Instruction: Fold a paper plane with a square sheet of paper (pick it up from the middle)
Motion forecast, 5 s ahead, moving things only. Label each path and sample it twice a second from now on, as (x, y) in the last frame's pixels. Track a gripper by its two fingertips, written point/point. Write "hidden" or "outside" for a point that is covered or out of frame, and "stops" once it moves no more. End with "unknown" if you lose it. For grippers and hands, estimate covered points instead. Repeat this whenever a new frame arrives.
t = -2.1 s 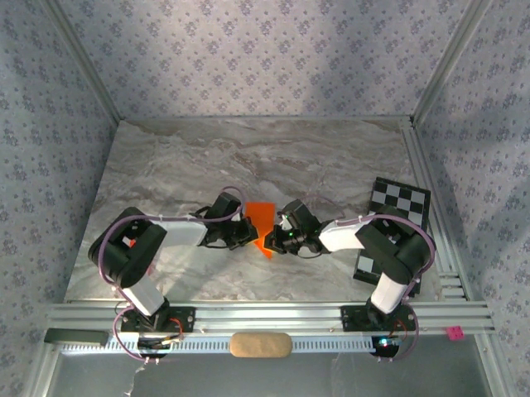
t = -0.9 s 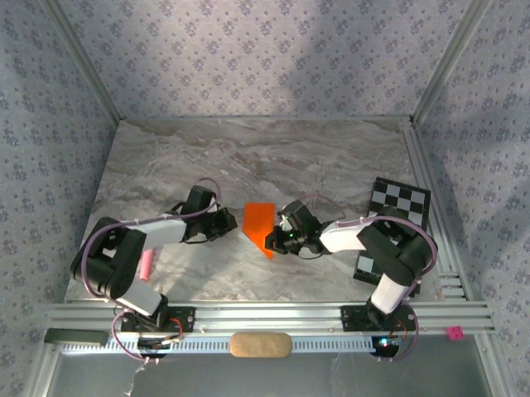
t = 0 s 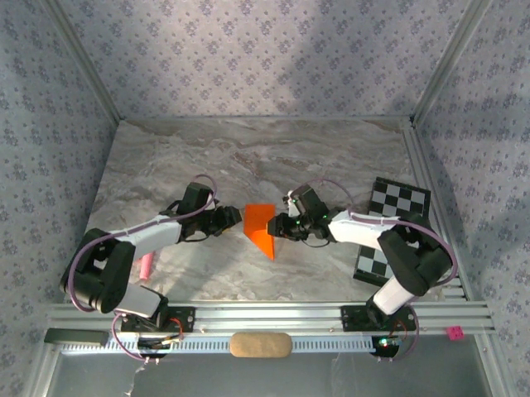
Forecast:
robot's left gripper: (233, 225)/(241, 219) (237, 224)/(246, 218) (242, 222)/(251, 214) (248, 221)/(255, 215) (254, 217)/(254, 217) (253, 222)/(253, 221) (252, 218)/(253, 217) stops
robot's right gripper: (268, 231)/(276, 233) (269, 234)/(269, 234) (273, 231)/(273, 231) (274, 232)/(274, 232) (276, 233)/(283, 234) (272, 238)/(283, 232) (270, 246)/(278, 236) (272, 243)/(277, 237) stops

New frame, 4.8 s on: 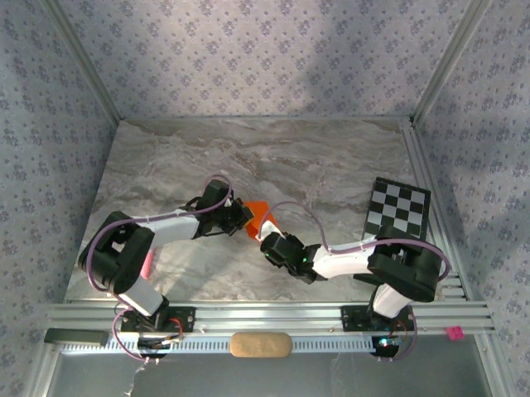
robot's left gripper: (252, 218)/(253, 217) (252, 218)/(253, 217) (252, 216)/(253, 216) (251, 217)/(254, 215) (236, 214)/(246, 204) (234, 216)/(242, 208) (239, 216)/(241, 214) (254, 220)/(255, 220) (257, 220)/(258, 220) stops
robot's right gripper: (274, 241)/(277, 238) (275, 239)/(276, 239) (275, 239)/(278, 237) (276, 238)/(276, 238) (271, 239)/(271, 239) stops

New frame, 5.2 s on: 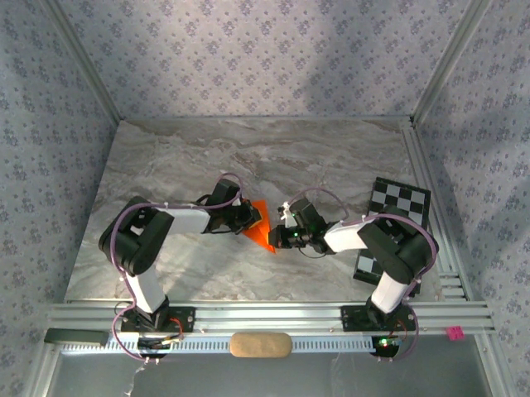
robot's right gripper: (268, 240)/(268, 240) (268, 240)/(269, 240) (268, 240)/(269, 240) (268, 240)/(269, 240) (268, 240)/(269, 240) (271, 244)/(272, 244) (272, 247)/(273, 247) (274, 250)/(275, 250) (275, 251)/(276, 251) stops

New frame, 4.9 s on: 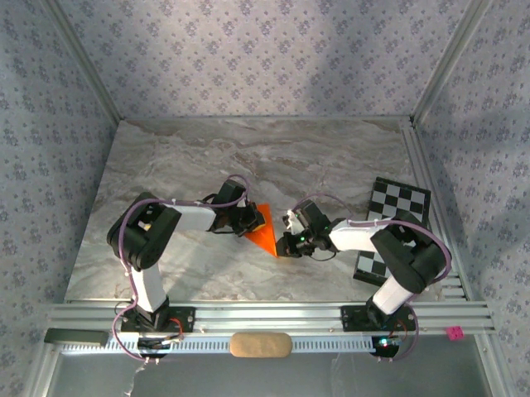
robot's right gripper: (276, 254)/(277, 254) (278, 256)/(279, 256) (281, 255)/(284, 255) (265, 240)/(265, 240) (269, 249)/(269, 249) (274, 254)/(274, 255) (273, 245)/(273, 245) (266, 240)/(266, 240) stops

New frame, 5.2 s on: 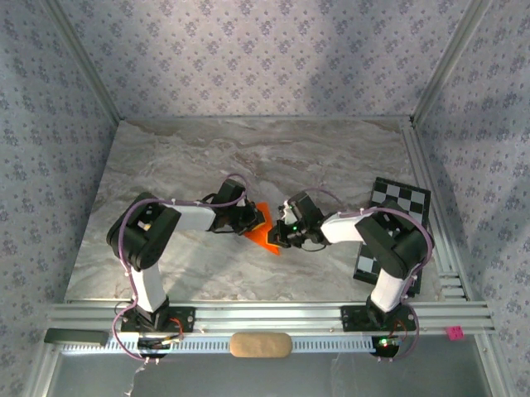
robot's left gripper: (262, 223)/(264, 222) (266, 216)/(268, 215) (267, 227)/(268, 227) (257, 217)/(258, 216) (246, 208)/(247, 207) (239, 198)/(241, 196) (265, 219)/(267, 218) stops
robot's right gripper: (268, 242)/(268, 242) (268, 242)/(269, 242) (269, 242)/(269, 242) (269, 243)/(269, 243) (269, 243)/(269, 243) (268, 243)/(269, 243) (268, 243)/(269, 243) (276, 238)/(276, 238) (263, 233)/(263, 233) (267, 240)/(267, 240) (277, 253)/(277, 253)

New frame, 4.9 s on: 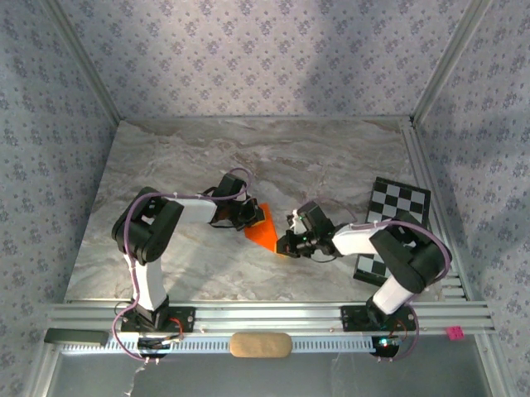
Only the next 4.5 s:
robot's left gripper: (263, 220)/(264, 220) (263, 220)/(264, 219) (263, 220)/(264, 219) (266, 215)/(267, 215) (266, 230)/(267, 230) (259, 222)/(259, 222) (252, 215)/(252, 215) (247, 208)/(247, 208) (242, 204)/(242, 204) (255, 205)/(256, 205)
robot's right gripper: (276, 252)/(276, 252) (275, 241)/(276, 241) (271, 242)/(271, 242) stops

